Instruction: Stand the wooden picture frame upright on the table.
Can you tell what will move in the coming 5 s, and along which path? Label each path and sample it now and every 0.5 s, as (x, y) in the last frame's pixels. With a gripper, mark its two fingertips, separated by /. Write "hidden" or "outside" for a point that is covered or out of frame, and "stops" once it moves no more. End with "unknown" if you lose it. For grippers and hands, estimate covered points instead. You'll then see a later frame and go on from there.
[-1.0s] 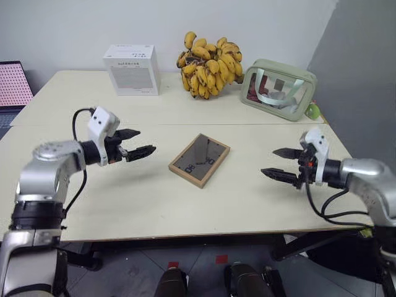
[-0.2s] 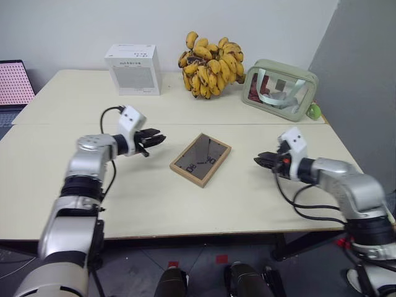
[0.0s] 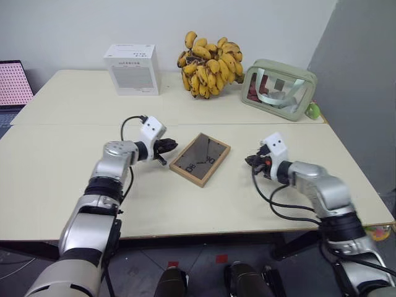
wooden picture frame: (200, 160) (204, 164) (208, 168) (205, 169) (198, 172) (200, 163) (202, 140) (202, 133) (208, 142) (217, 152) (220, 150)
left gripper: (178, 144)/(175, 141) (182, 167)/(180, 165) (177, 184)/(174, 184) (186, 181)/(184, 184) (197, 179)/(192, 186) (197, 173)/(192, 179) (194, 153)/(189, 158) (193, 148)/(189, 153) (199, 155)/(194, 160) (207, 162)/(202, 167) (198, 159)/(193, 163)
right gripper: (244, 159)/(247, 157) (229, 154)/(232, 152) (236, 159)/(239, 157) (229, 161)/(232, 159) (220, 166)/(223, 165) (221, 156)/(225, 154) (215, 129)/(221, 124) (193, 142)/(205, 127) (246, 147)/(256, 124) (237, 138)/(242, 143) (231, 134)/(233, 145)

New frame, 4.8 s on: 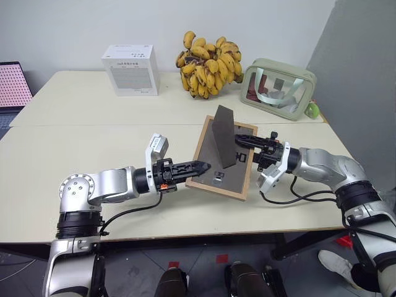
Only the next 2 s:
wooden picture frame: (222, 157) (218, 139) (206, 135) (203, 137) (209, 137)
left gripper: (211, 165)/(205, 170) (178, 149)/(174, 152) (179, 160)/(164, 152) (188, 168)/(166, 154) (186, 165)/(165, 153)
right gripper: (234, 137)/(236, 147) (228, 129)/(228, 141) (209, 140)/(211, 146) (203, 164)/(211, 157) (216, 181)/(225, 164)

